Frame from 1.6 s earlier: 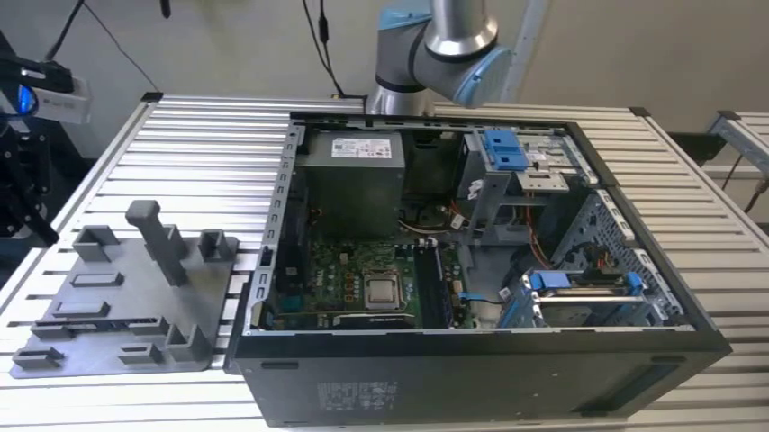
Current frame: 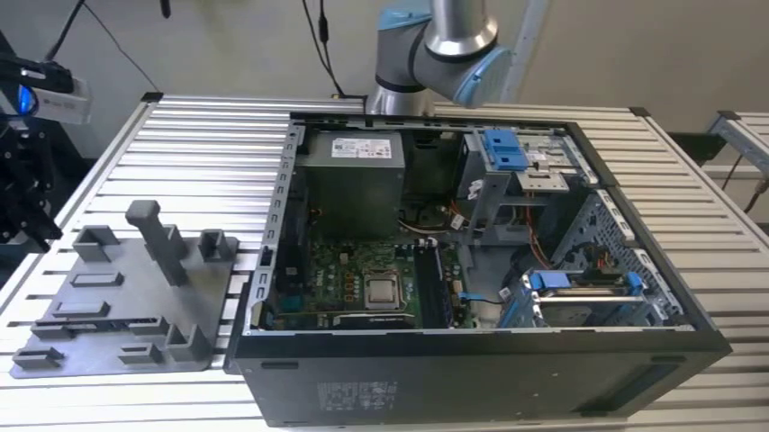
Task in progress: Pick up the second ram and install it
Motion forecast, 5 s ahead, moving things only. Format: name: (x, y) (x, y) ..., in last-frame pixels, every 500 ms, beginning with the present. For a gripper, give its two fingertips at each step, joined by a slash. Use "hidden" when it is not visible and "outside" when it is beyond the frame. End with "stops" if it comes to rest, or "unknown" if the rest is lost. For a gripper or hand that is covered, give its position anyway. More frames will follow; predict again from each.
gripper: (47, 242)/(40, 251) (52, 234)/(34, 259) (53, 231)/(31, 261) (53, 231)/(31, 262) (54, 232)/(32, 262) (56, 234)/(35, 265) (59, 239)/(39, 270) (63, 245)/(44, 275) (67, 252)/(48, 282) (70, 258)/(52, 289) (74, 265)/(56, 295)

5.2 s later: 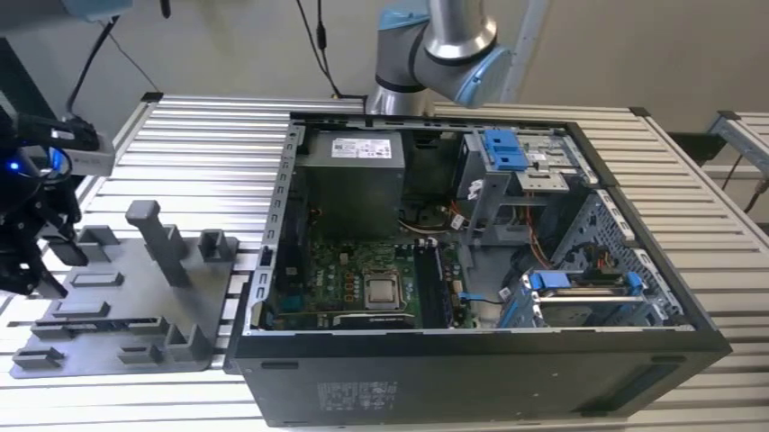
gripper: (75, 267)/(58, 298) (80, 272)/(63, 302) (84, 276)/(67, 306) (88, 280)/(72, 311) (91, 283)/(75, 313) (91, 284)/(76, 314) (92, 287)/(78, 317) (94, 291)/(80, 320) (92, 294)/(79, 324) (94, 298)/(81, 327) (95, 301)/(84, 330)

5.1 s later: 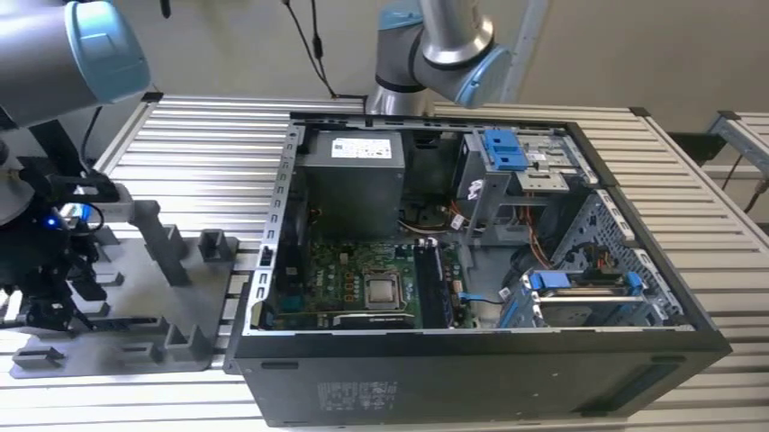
gripper: (96, 301)/(84, 331) (96, 305)/(86, 334) (98, 309)/(88, 338) (99, 311)/(89, 341) (99, 314)/(89, 343) (99, 314)/(89, 344) (97, 323)/(93, 336) stops

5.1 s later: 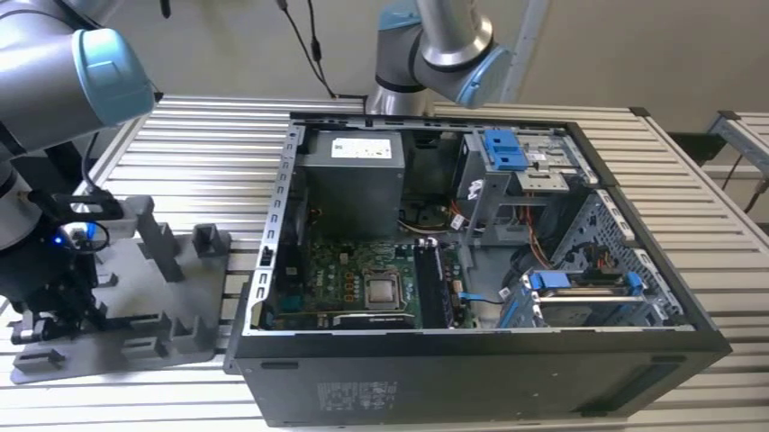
RAM stick: (97, 326) (97, 326) (96, 326) (93, 324) (90, 322) (87, 320) (85, 317) (82, 315) (79, 312) (76, 308) (73, 303)
gripper: (96, 328)/(95, 331) (96, 328)/(95, 331) (95, 327)/(94, 331) (93, 325)/(92, 328) (90, 322)/(89, 326) (87, 319)/(86, 323) (86, 318)/(85, 321) (84, 316)/(82, 319) (81, 313)/(80, 316) (77, 309)/(76, 313) (73, 305)/(72, 308)

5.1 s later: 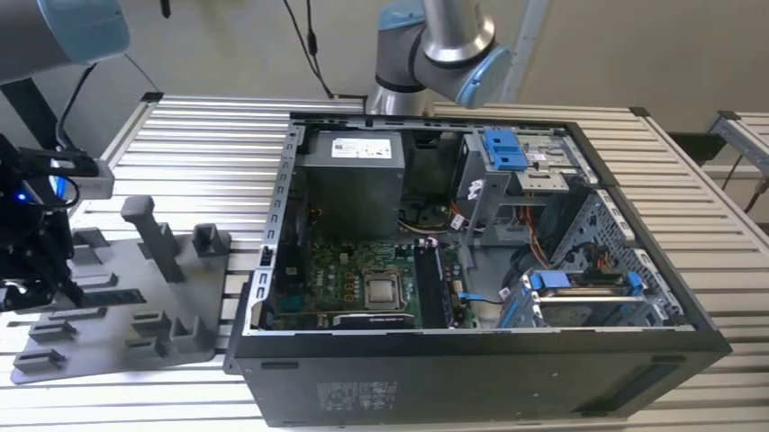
RAM stick: (72, 302) (68, 297) (64, 293) (59, 288) (55, 283) (51, 278) (47, 274) (42, 269) (37, 264) (31, 257) (26, 253)
gripper: (72, 304)/(71, 307) (68, 299)/(66, 303) (63, 295)/(61, 298) (58, 290)/(57, 293) (54, 285)/(52, 289) (48, 280)/(47, 283) (44, 275)/(42, 279) (40, 270)/(38, 274) (34, 265)/(32, 268) (27, 257)/(25, 261) (24, 254)/(22, 258)

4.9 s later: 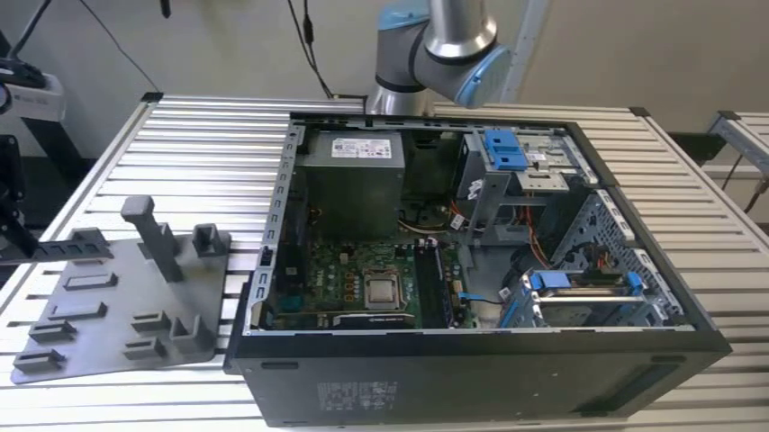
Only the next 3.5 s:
RAM stick: (28, 254) (22, 246) (16, 238) (10, 230) (7, 220) (6, 210) (4, 200) (2, 190)
gripper: (24, 255)/(22, 258) (19, 250)/(17, 253) (10, 241)/(8, 244) (1, 231)/outside outside outside outside outside

